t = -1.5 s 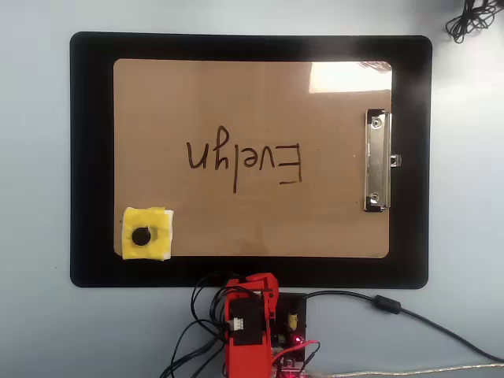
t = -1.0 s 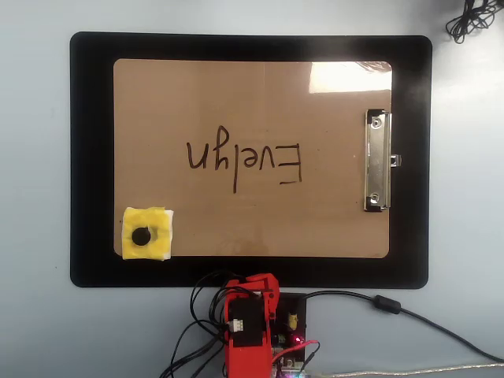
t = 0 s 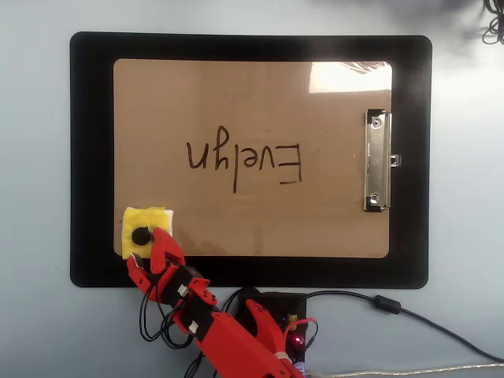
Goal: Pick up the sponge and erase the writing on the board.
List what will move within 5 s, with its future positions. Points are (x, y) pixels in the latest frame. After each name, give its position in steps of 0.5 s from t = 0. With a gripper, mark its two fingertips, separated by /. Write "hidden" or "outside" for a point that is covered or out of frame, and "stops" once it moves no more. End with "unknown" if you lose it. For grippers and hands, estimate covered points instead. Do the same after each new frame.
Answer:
yellow sponge with black knob: (147, 233) (147, 232) (147, 231) (159, 229) (216, 220) (273, 210) (309, 191) (309, 151) (295, 144) (283, 198) (302, 200)
red robot gripper: (132, 254)/(154, 228) (132, 248)/(152, 224) (132, 241)/(150, 221) (143, 233)/(160, 216) (203, 217)/(222, 210) (263, 202)/(284, 203) (301, 179)/(323, 185) (300, 138)/(321, 142) (287, 129)/(308, 132) (276, 183)/(295, 187) (299, 183)/(316, 190)

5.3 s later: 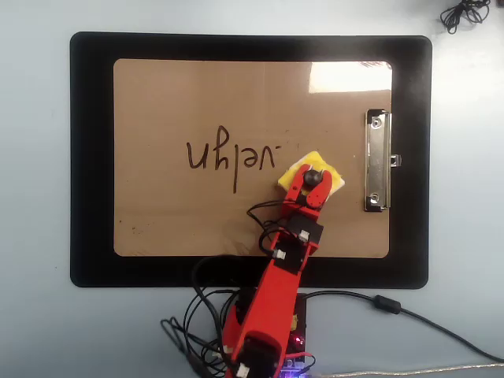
yellow sponge with black knob: (311, 183) (289, 219) (301, 150) (279, 129) (265, 201) (257, 203) (250, 205) (241, 204) (234, 195) (226, 142) (213, 134)
red robot gripper: (308, 165)/(325, 171) (288, 198)/(302, 202) (300, 128)/(313, 132) (276, 107)/(289, 108) (260, 182)/(272, 183) (252, 184)/(265, 184) (244, 185)/(257, 185) (234, 185)/(246, 184) (226, 176)/(239, 175) (216, 121)/(230, 120) (202, 114)/(216, 111)

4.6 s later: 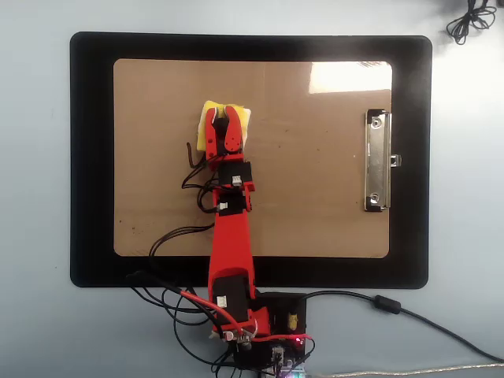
yellow sponge with black knob: (224, 129) (210, 135) (197, 140) (189, 156) (201, 193) (212, 163) (249, 148) (238, 169) (155, 211) (134, 222) (135, 222)
red robot gripper: (214, 108)/(228, 106) (199, 115)/(213, 112) (184, 122)/(198, 118) (175, 139)/(189, 134) (188, 176)/(201, 172) (201, 145)/(214, 142) (243, 127)/(256, 128) (230, 150)/(243, 149) (136, 195)/(148, 188) (112, 209)/(124, 199) (105, 224)/(136, 200)

